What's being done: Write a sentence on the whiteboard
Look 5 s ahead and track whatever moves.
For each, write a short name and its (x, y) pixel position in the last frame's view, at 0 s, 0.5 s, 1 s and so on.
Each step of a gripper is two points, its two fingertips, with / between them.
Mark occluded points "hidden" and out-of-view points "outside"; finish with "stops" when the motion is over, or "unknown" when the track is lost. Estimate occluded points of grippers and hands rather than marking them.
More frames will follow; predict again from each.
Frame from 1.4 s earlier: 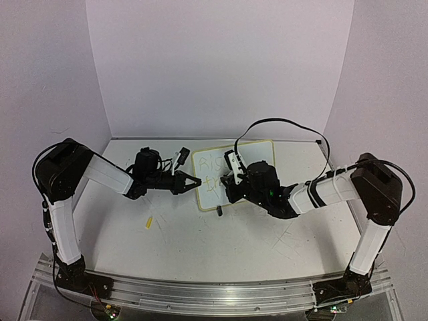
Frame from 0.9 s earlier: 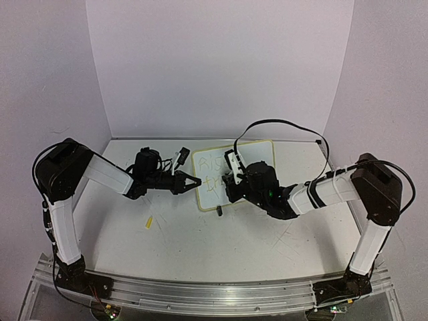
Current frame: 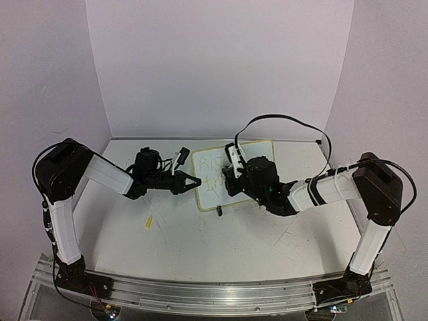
white marker with yellow ink: (228, 169) (236, 164) (244, 159) (251, 154) (244, 165) (242, 171) (243, 169) (245, 168) (242, 166) (238, 166) (237, 172)
robot's right gripper: (225, 170)/(226, 169) (227, 181)/(229, 180) (216, 191)/(217, 190) (244, 153)/(246, 153) (238, 171)/(240, 170) (237, 171)/(239, 170) (241, 169)/(243, 169) (240, 170)/(242, 169) (239, 167)/(241, 167) (234, 167)/(236, 166) (233, 172)/(235, 172)

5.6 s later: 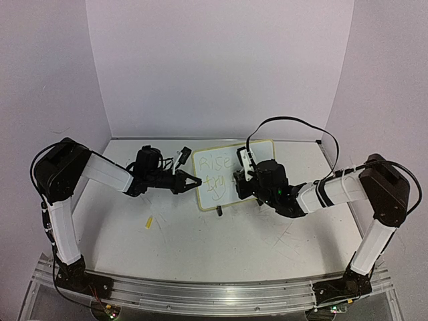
white marker with yellow ink: (239, 173) (241, 170) (242, 167) (243, 166) (245, 169) (254, 165) (253, 165) (253, 162) (252, 161) (249, 164) (251, 167)
robot's right gripper: (236, 174)/(237, 173) (239, 171)/(241, 170) (240, 167)/(241, 167) (240, 166)/(241, 165) (242, 170)/(244, 169) (250, 166)/(252, 166) (250, 166)/(251, 165) (251, 162)/(253, 162) (247, 163)/(248, 162) (245, 165)/(246, 165) (247, 170)/(249, 170)

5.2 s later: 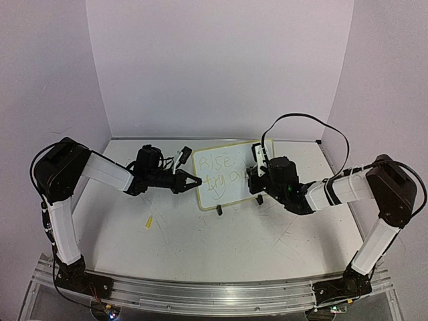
white marker with yellow ink: (251, 169) (252, 167) (253, 162) (254, 166) (255, 171) (253, 175) (255, 170) (263, 163) (262, 163) (260, 161) (257, 160)
robot's right gripper: (249, 170)/(250, 169) (250, 167)/(252, 167) (250, 162)/(252, 162) (250, 164)/(252, 163) (252, 173)/(254, 173) (247, 184)/(249, 184) (256, 158)/(257, 158) (258, 166)/(259, 165) (258, 164)/(260, 164) (257, 160)/(258, 160) (255, 161)/(256, 160)

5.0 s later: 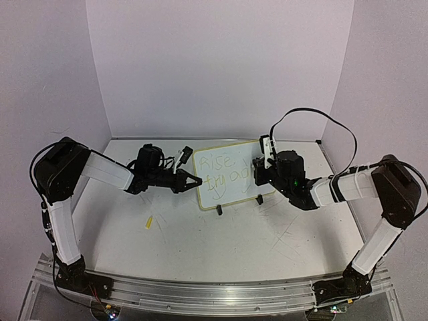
white marker with yellow ink: (257, 160) (258, 165) (259, 167) (260, 164) (260, 161) (262, 163) (266, 165) (270, 157) (266, 157) stops
robot's right gripper: (255, 161)/(256, 160) (255, 166)/(256, 166) (257, 168)/(259, 168) (258, 164)/(260, 164) (258, 161)/(259, 161) (258, 164)/(260, 164) (261, 168)/(262, 168) (264, 160)/(265, 160) stops

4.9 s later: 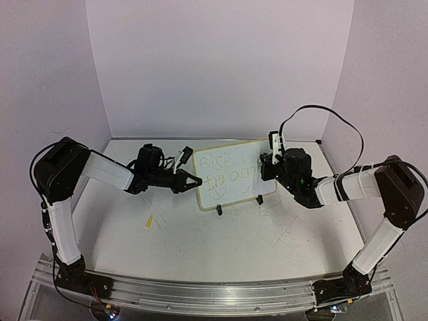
white marker with yellow ink: (265, 156) (269, 156) (267, 160) (265, 160) (267, 161) (269, 162) (271, 162) (270, 159) (268, 160) (269, 164) (269, 167)
robot's right gripper: (262, 156)/(264, 156) (264, 156)/(266, 156) (262, 160)/(264, 160) (262, 160)/(263, 160) (262, 162)/(263, 161) (263, 167)/(264, 166) (266, 162)/(268, 162) (265, 158)/(267, 158) (265, 160)/(266, 160) (265, 164)/(267, 164) (266, 169)/(267, 169)

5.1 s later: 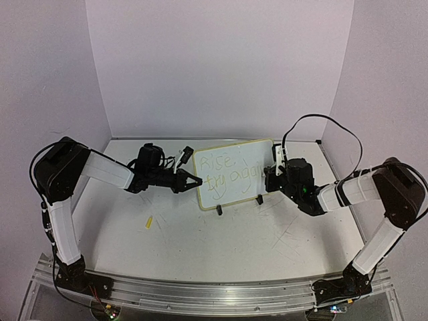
white marker with yellow ink: (270, 168) (270, 160) (270, 159) (273, 160) (277, 161) (278, 162) (277, 165) (276, 165) (275, 165) (274, 164) (304, 153)
robot's right gripper: (266, 169)/(267, 169) (265, 159)/(267, 159) (267, 158)/(268, 158) (268, 165)/(270, 165) (269, 165)/(271, 165) (275, 161)/(276, 161) (272, 166)/(274, 166) (271, 167)/(272, 166) (271, 166)/(272, 166) (270, 165)/(272, 165) (300, 149)/(301, 149)

